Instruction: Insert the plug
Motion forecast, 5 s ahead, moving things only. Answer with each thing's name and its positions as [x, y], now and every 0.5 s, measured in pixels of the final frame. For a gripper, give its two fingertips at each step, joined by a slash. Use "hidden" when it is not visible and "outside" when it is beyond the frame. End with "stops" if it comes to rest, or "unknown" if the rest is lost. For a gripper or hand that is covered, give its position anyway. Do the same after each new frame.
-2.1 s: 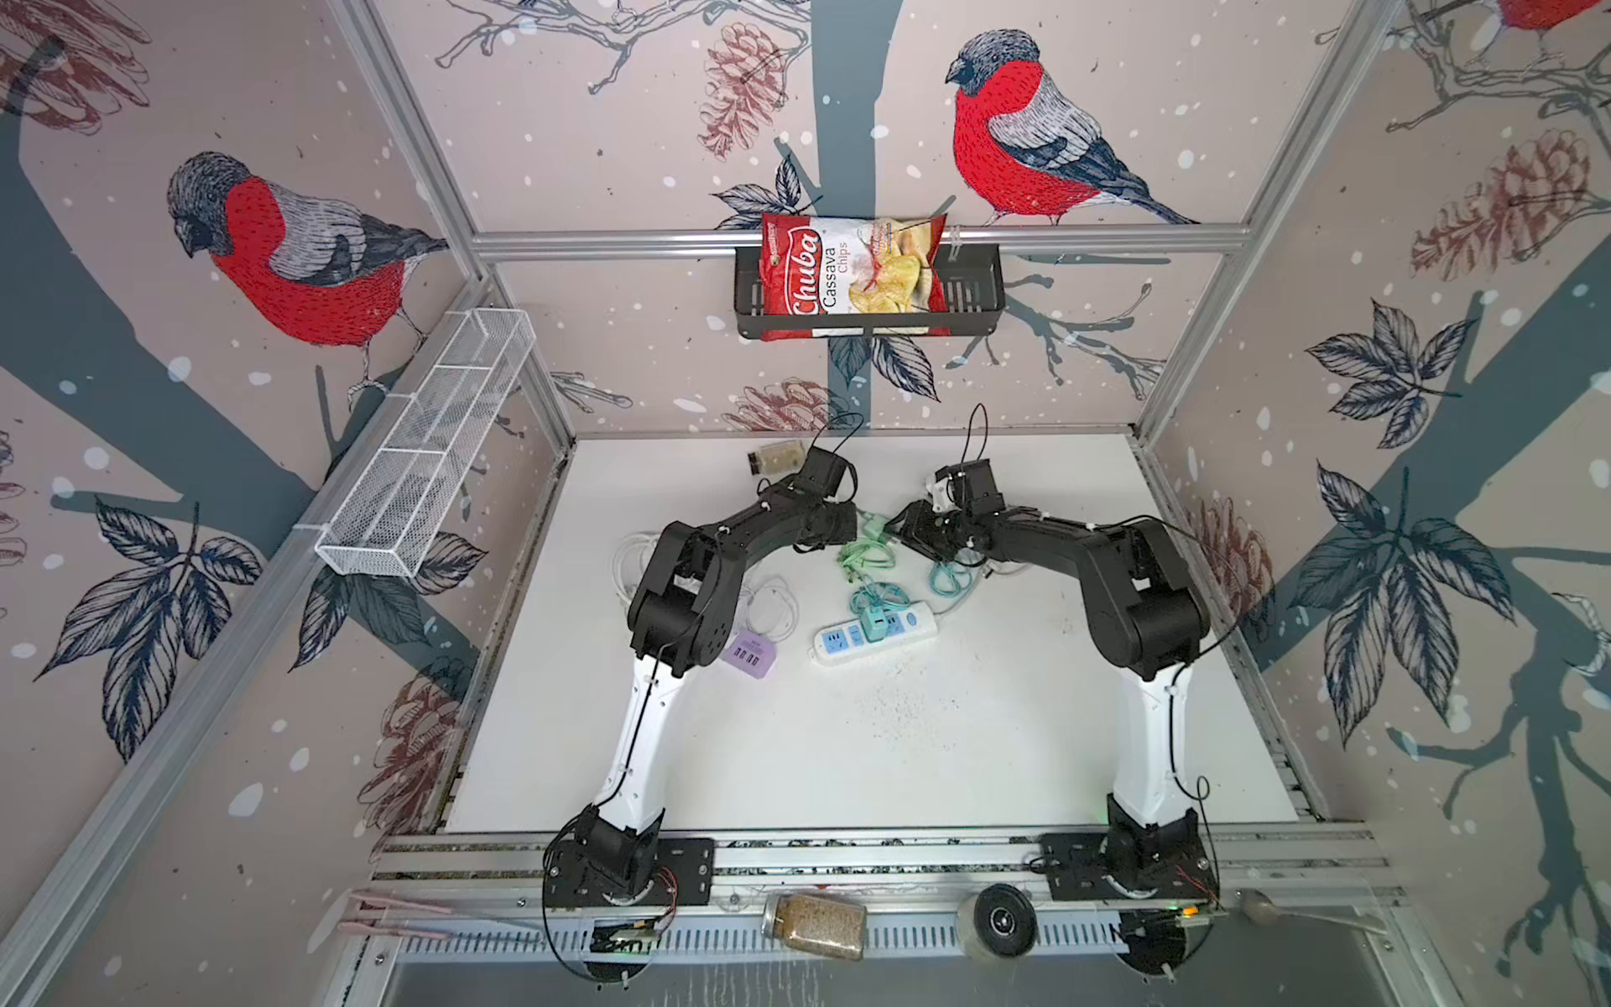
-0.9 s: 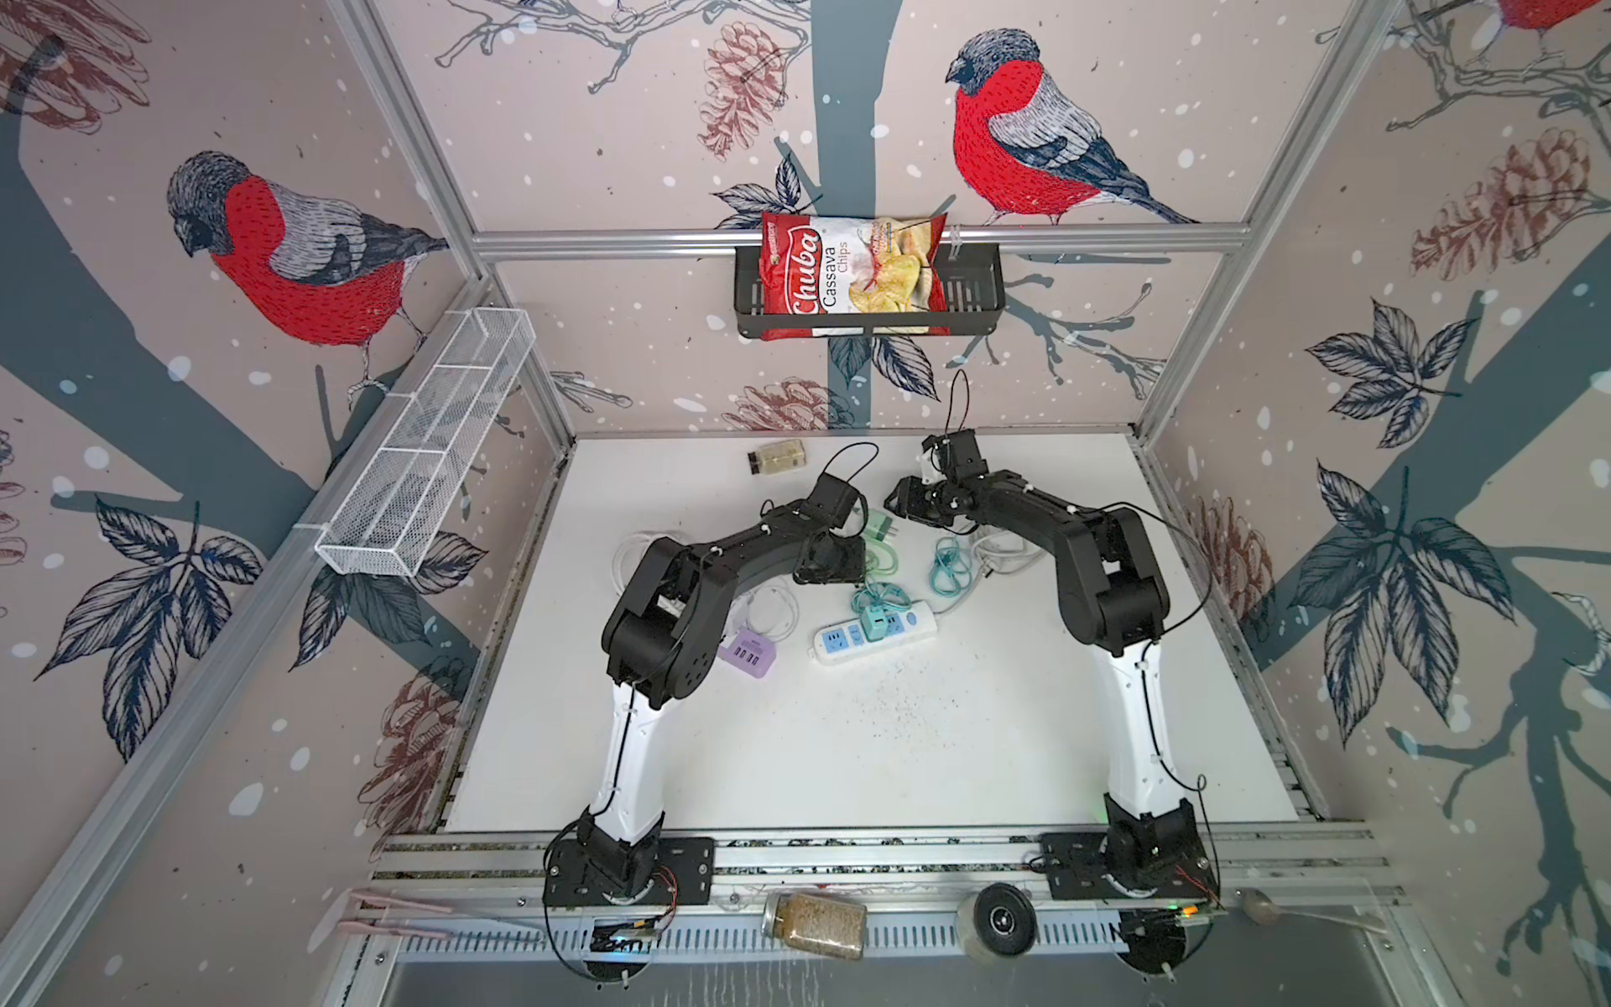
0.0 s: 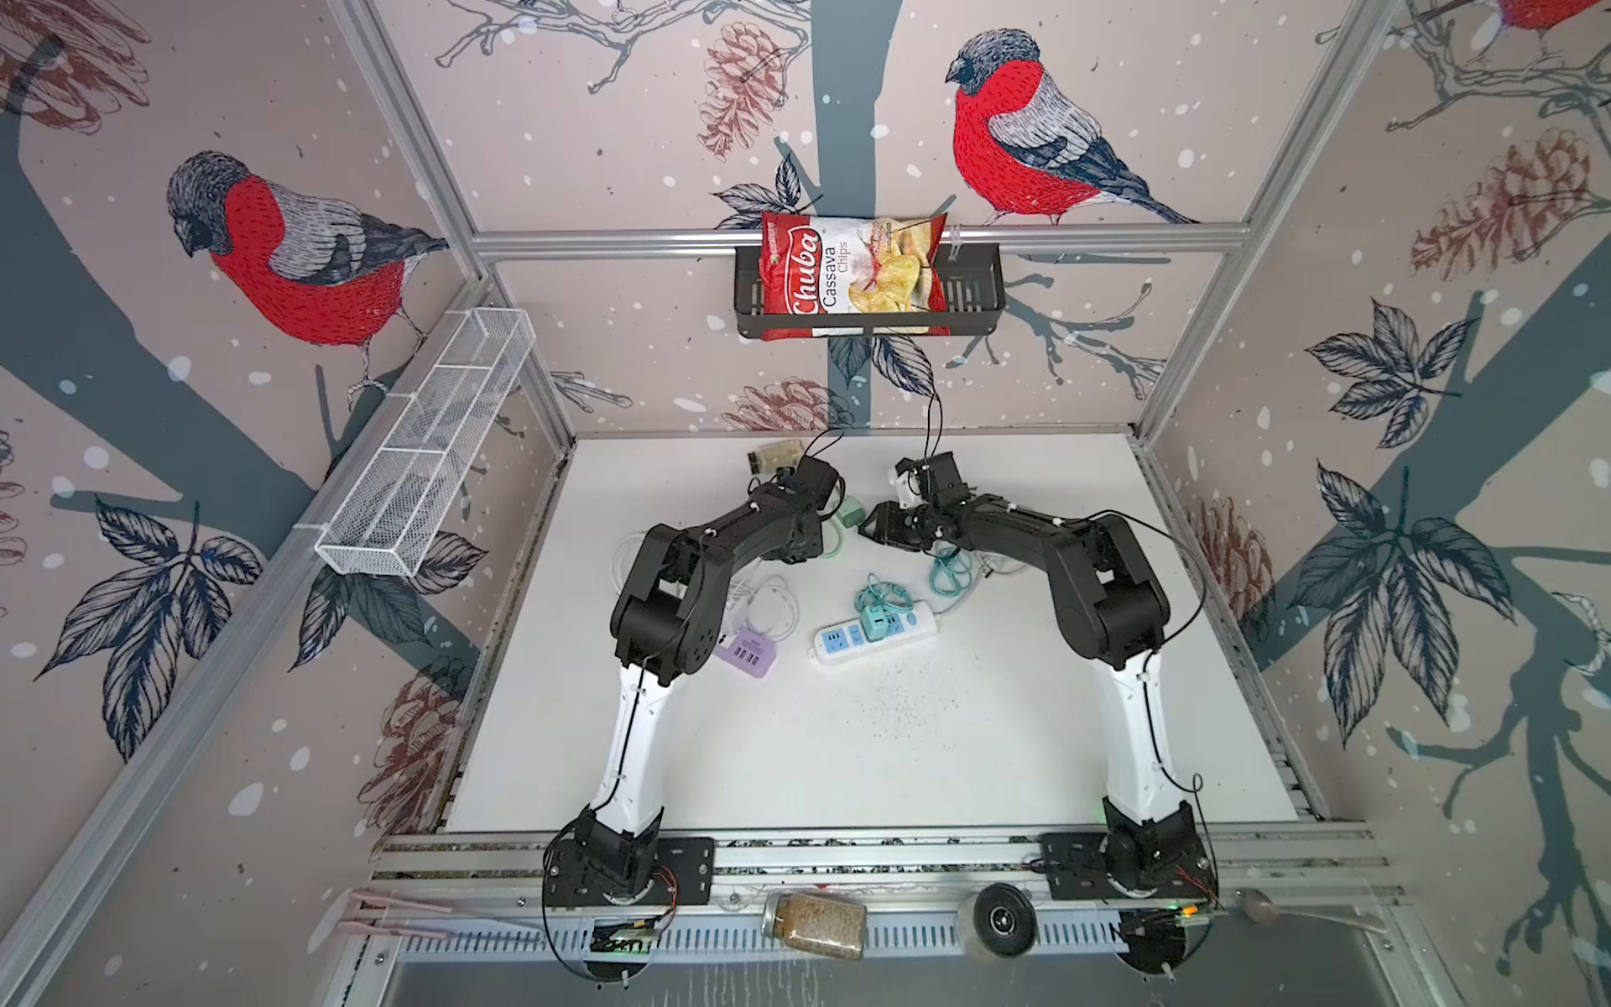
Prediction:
robot's left gripper: [773, 547]/[798, 546] [767, 529]/[799, 528] [789, 538]/[820, 536] [777, 541]/[808, 535] [787, 534]/[818, 532] [798, 538]/[829, 538] [808, 538]/[837, 539] [811, 538]/[832, 540] [831, 541]/[852, 545] [858, 529]/[877, 539] [869, 531]/[887, 543]
robot's right gripper: [859, 531]/[878, 536] [874, 501]/[892, 507] [853, 491]/[868, 497] [839, 513]/[852, 520] [830, 522]/[841, 531] [874, 506]/[887, 515] [888, 510]/[901, 519] [896, 510]/[909, 520] [910, 509]/[926, 518] [902, 521]/[917, 528] [883, 533]/[901, 537]

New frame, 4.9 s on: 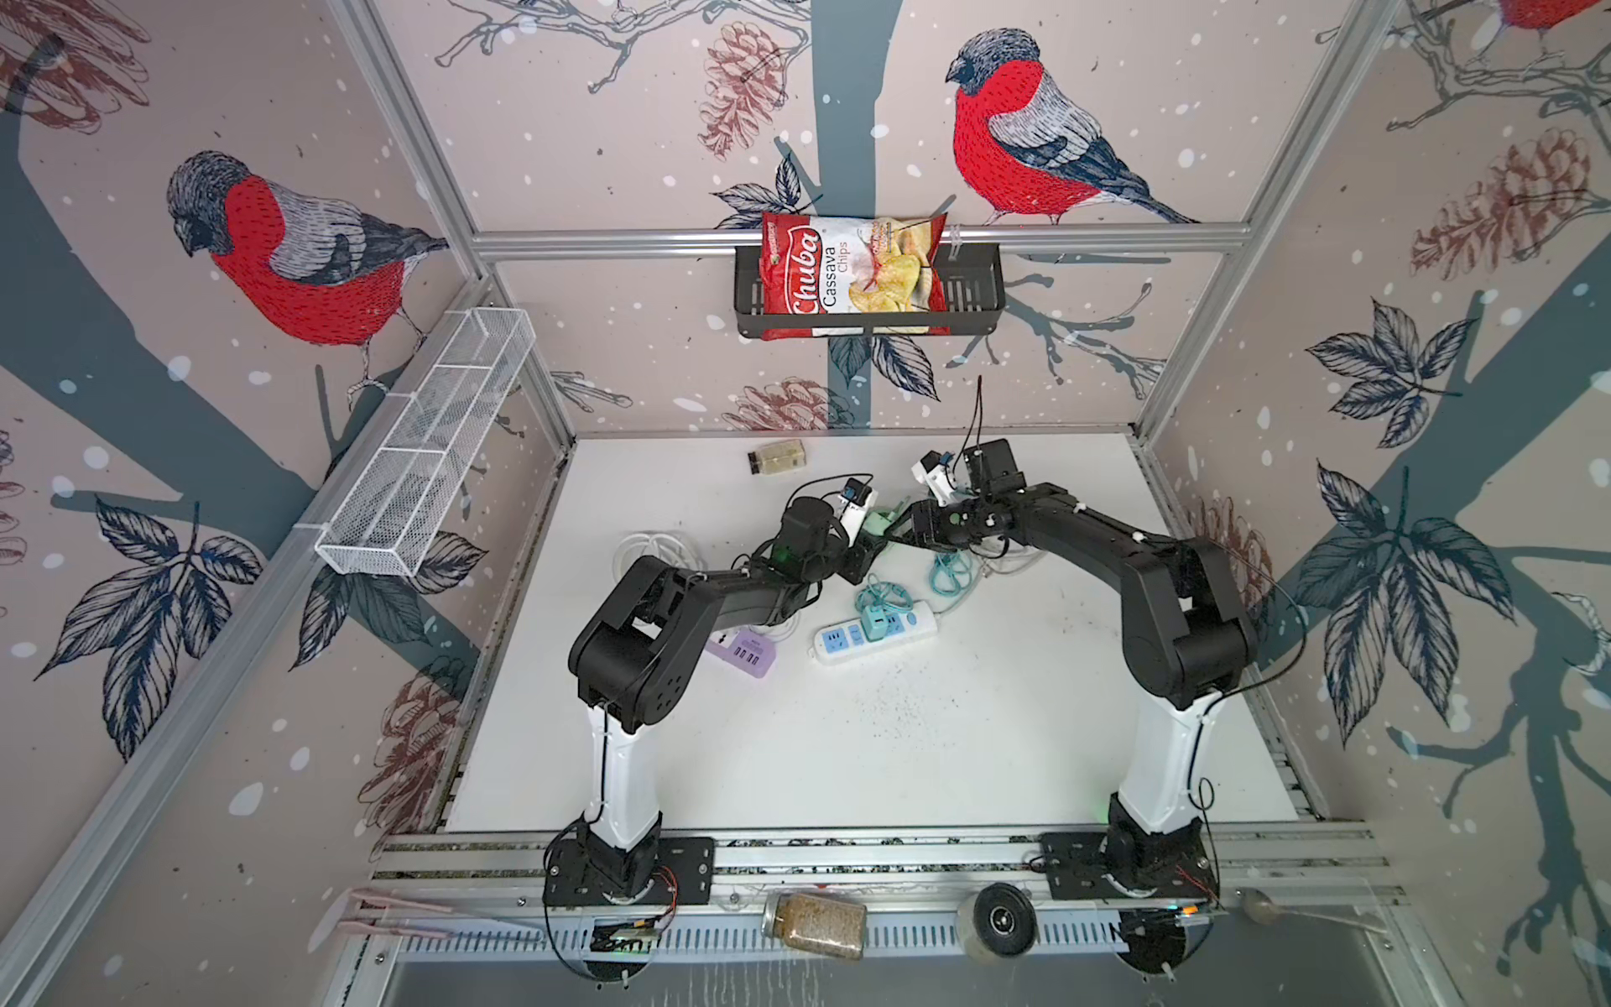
green plug with cable: [878, 526] [882, 532] [883, 534] [888, 534] [897, 532] [929, 535] [944, 557] [935, 589] [907, 603] [877, 610] hidden
robot's left gripper: [868, 529]/[886, 541] [874, 534]/[891, 548] [878, 536]/[895, 551] [881, 537]/[897, 551] [885, 535]/[901, 550] [861, 520]/[889, 540] [811, 524]/[843, 536] [792, 565]/[823, 572] [784, 595]/[813, 601] [788, 602]/[815, 608] [791, 607]/[817, 614]
robot's right gripper: [884, 535]/[901, 539] [879, 528]/[896, 531] [880, 535]/[893, 538] [883, 537]/[893, 539] [891, 535]/[899, 536] [919, 516]/[929, 518] [944, 540]/[955, 542] [929, 586]/[941, 584] [900, 606]/[912, 602] [870, 613]/[883, 607] [852, 616]/[867, 610]

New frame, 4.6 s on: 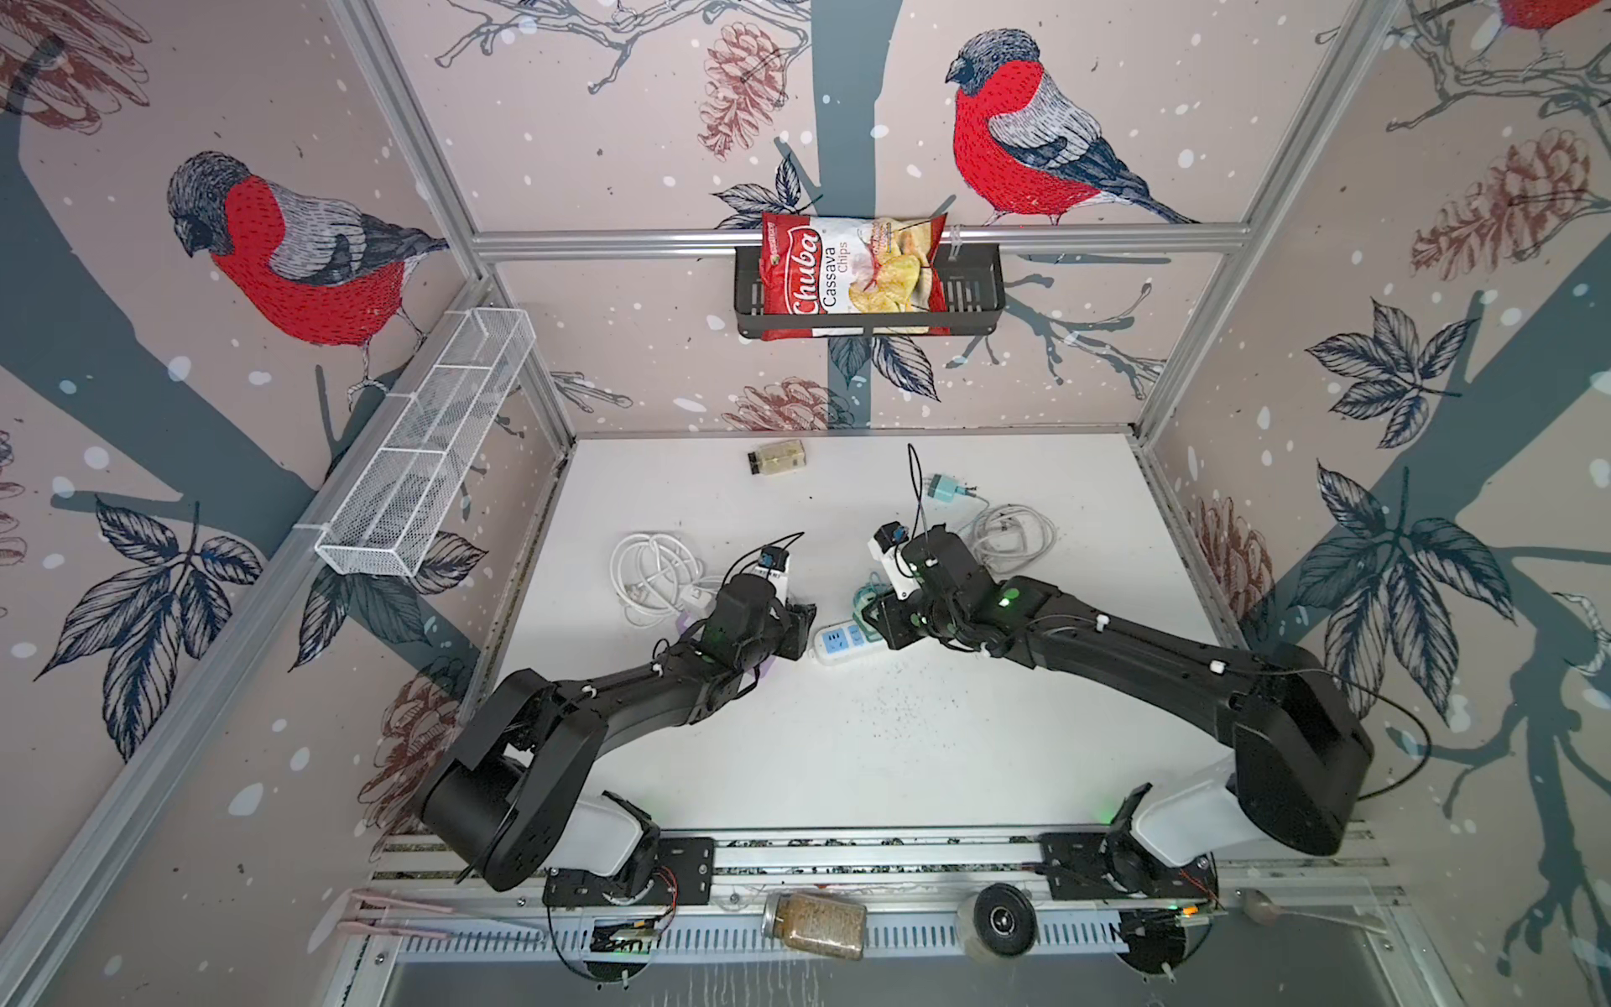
robot's left gripper: [788, 605]/[814, 611] [791, 606]/[817, 613] [791, 613]/[816, 620] [790, 617]/[815, 624] [791, 617]/[815, 624] [793, 613]/[817, 620] [794, 612]/[818, 620] [800, 608]/[824, 616] [811, 602]/[834, 610] [829, 603]/[851, 611] [841, 601]/[862, 610]
robot's right gripper: [864, 614]/[877, 608] [851, 617]/[865, 611] [848, 621]/[863, 615] [849, 624]/[864, 619] [847, 625]/[862, 620] [845, 629]/[860, 624] [840, 635]/[866, 626] [836, 634]/[869, 624] [846, 631]/[877, 622] [897, 611]/[925, 609] [894, 605]/[920, 604]

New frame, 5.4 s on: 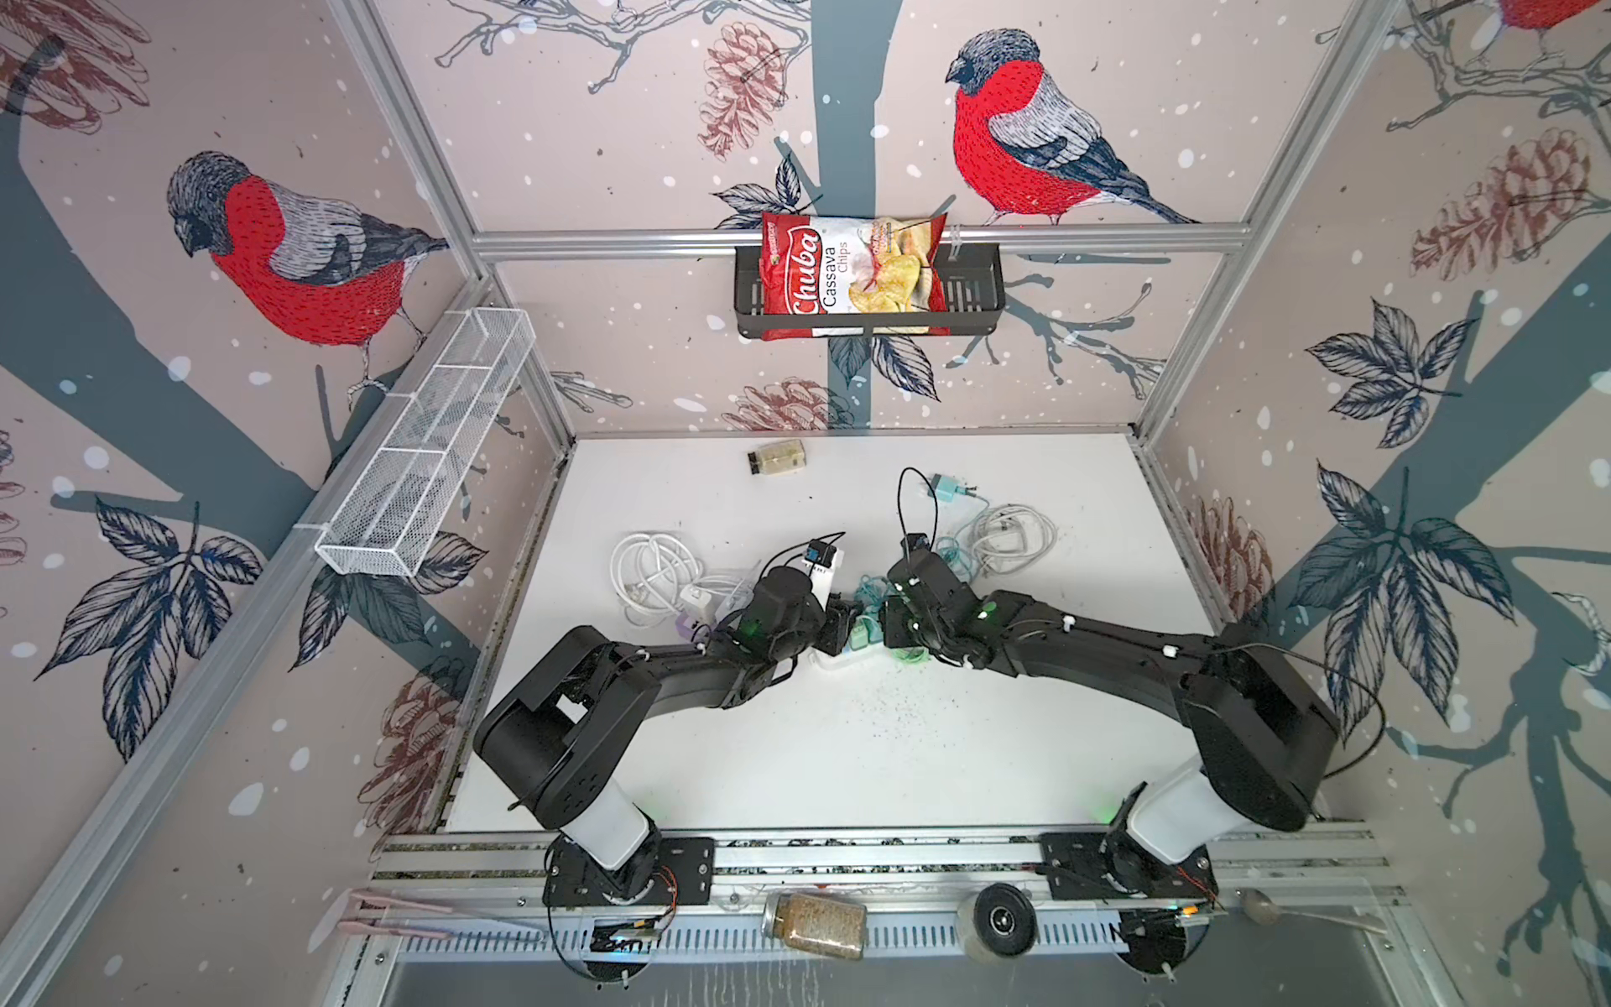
teal charger with cable: [946, 486] [946, 486] [946, 486] [946, 486] [946, 486] [946, 486] [946, 486] [946, 486] [946, 486] [939, 498] [928, 515]
robot's left gripper: [841, 600]/[862, 609] [840, 596]/[861, 604] [841, 595]/[862, 603] [844, 595]/[865, 603] [846, 594]/[866, 602] [844, 593]/[864, 601] [843, 577]/[867, 586] [806, 551]/[838, 559] [772, 550]/[805, 555] stops
robot's right gripper: [879, 615]/[902, 614] [863, 627]/[883, 626] [863, 626]/[892, 624] [878, 624]/[892, 623] [875, 622]/[883, 622] [873, 617]/[897, 617] [917, 569]/[949, 573] [946, 502]/[975, 509] [939, 464]/[967, 471] [925, 480]/[953, 486] [917, 496]/[944, 501]

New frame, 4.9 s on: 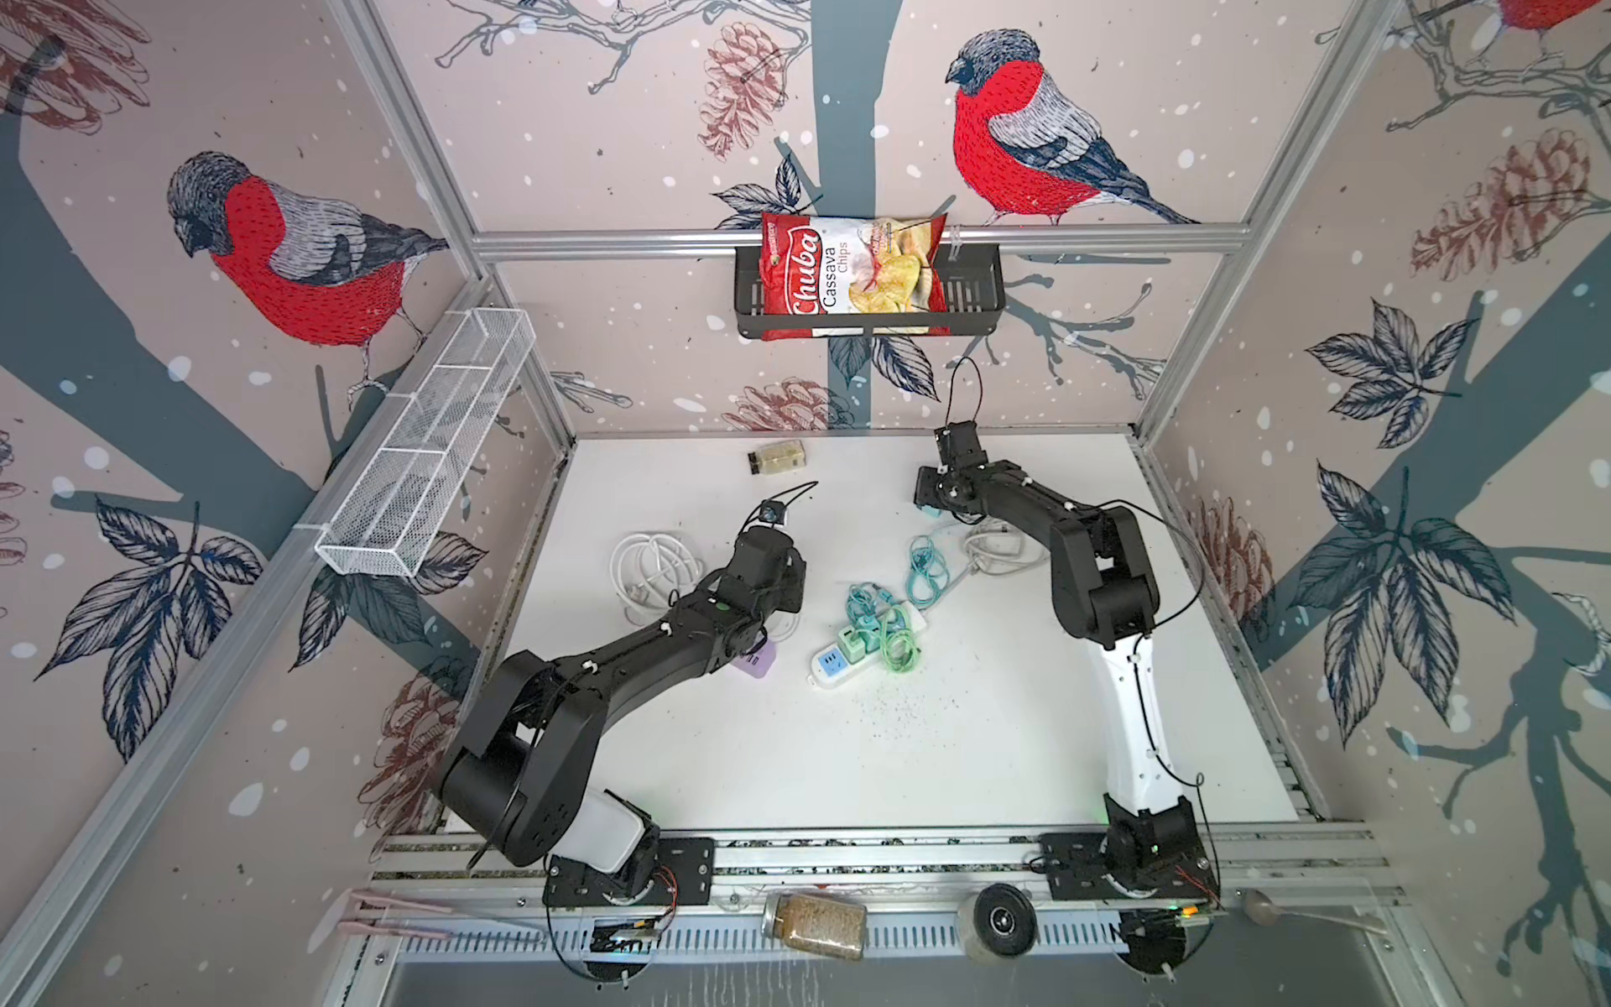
robot's left gripper: [766, 561]/[799, 565] [797, 538]/[828, 547] [863, 509]/[888, 524] [894, 508]/[916, 525] [908, 518]/[929, 535] [906, 528]/[926, 546] [912, 528]/[928, 541] [920, 494]/[938, 509] [931, 511]/[946, 530] stops
robot's right gripper: [917, 490]/[944, 495] [893, 521]/[918, 523] [923, 508]/[953, 512] [932, 520]/[958, 525] [943, 513]/[969, 519] [948, 507]/[974, 514] [962, 506]/[988, 513] [994, 480]/[1022, 489] [1001, 467]/[1029, 476] [982, 481]/[1010, 488] [960, 487]/[989, 491]

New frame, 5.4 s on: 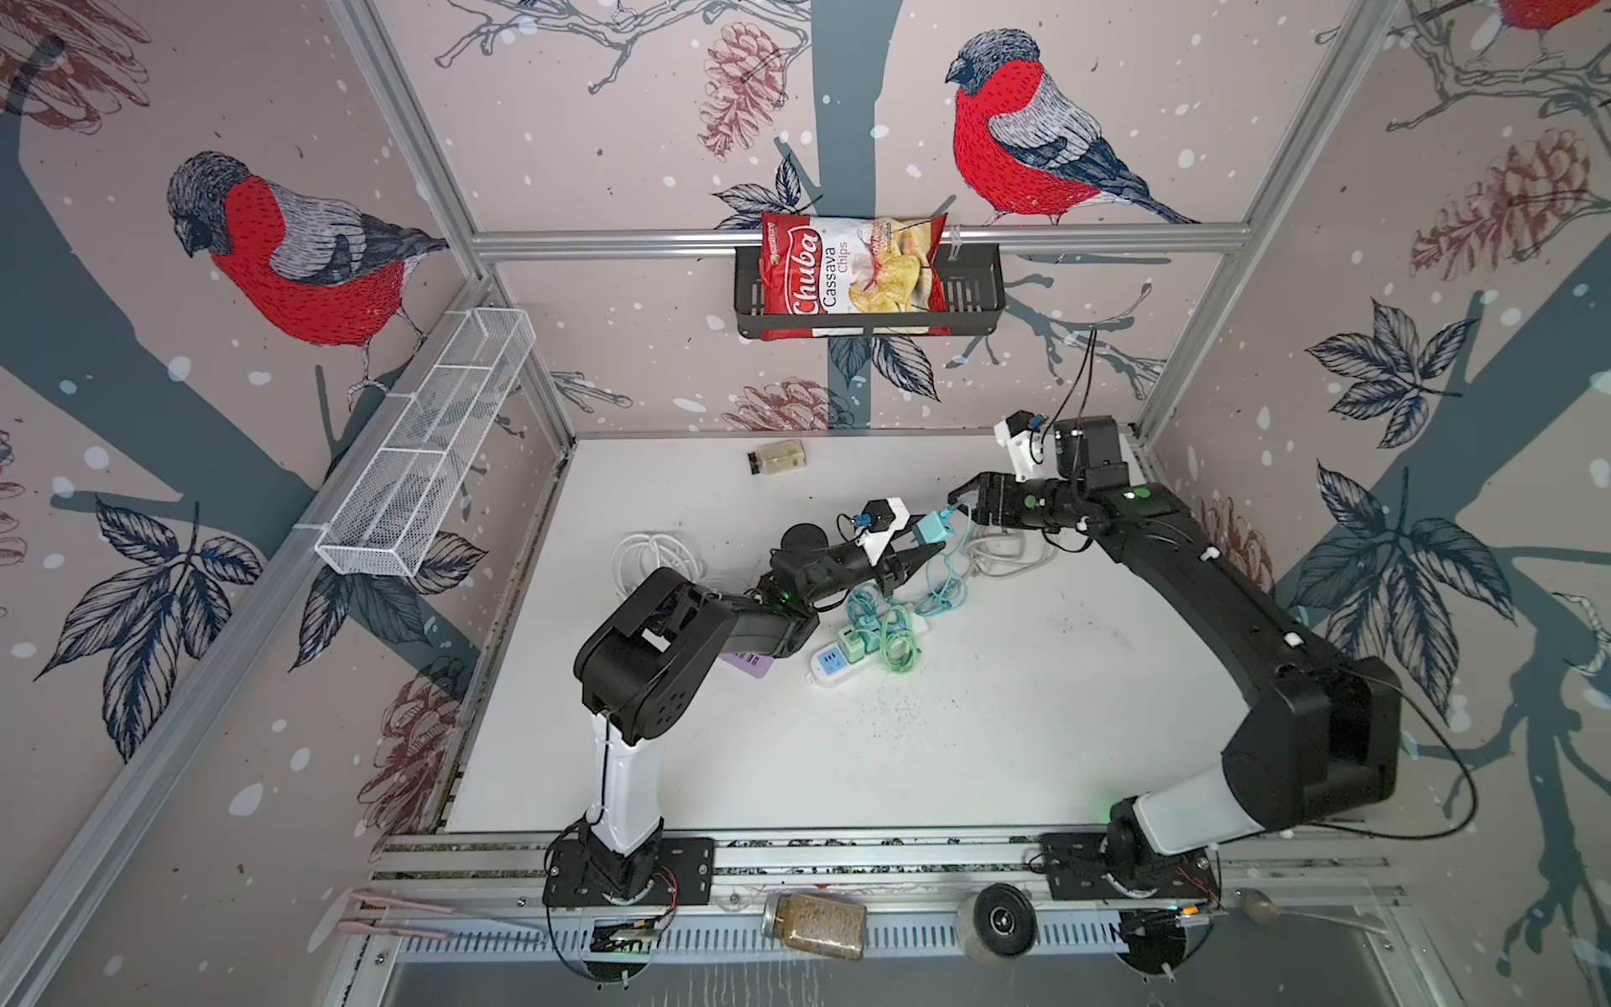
green plug with cable: [878, 647] [878, 647] [878, 647] [878, 647] [878, 647] [878, 647] [878, 647] [883, 652] [888, 656] [916, 670] [944, 682]
teal charger with cable: [934, 529] [933, 530] [932, 532] [931, 534] [931, 534] [934, 534] [949, 539] [957, 559] [965, 580] [984, 608] [1002, 632]
white and blue power strip: [868, 644] [868, 644] [868, 644] [868, 644] [868, 644] [868, 644] [868, 644] [873, 650] [878, 656] [906, 673] [934, 690]
teal plug with bundled cable: [871, 614] [871, 614] [871, 614] [871, 614] [871, 614] [871, 614] [871, 614] [874, 619] [878, 623] [911, 643] [944, 662]
robot's left gripper: [930, 519]/[944, 542] [930, 519]/[943, 543] [932, 520]/[946, 544] [931, 524]/[944, 548] [929, 525]/[943, 549] [920, 513]/[942, 546] [849, 524]/[875, 542] [800, 613]/[813, 617] [822, 645]/[828, 648] [894, 665]/[899, 668] [914, 668]/[919, 671]
robot's right gripper: [949, 497]/[978, 501] [984, 478]/[1013, 484] [941, 513]/[964, 514] [925, 528]/[942, 528] [925, 533]/[934, 532] [930, 526]/[941, 526] [945, 529]/[957, 527] [957, 564]/[969, 561] [959, 576]/[972, 573] [997, 581]/[1011, 582] [983, 629]/[997, 633]

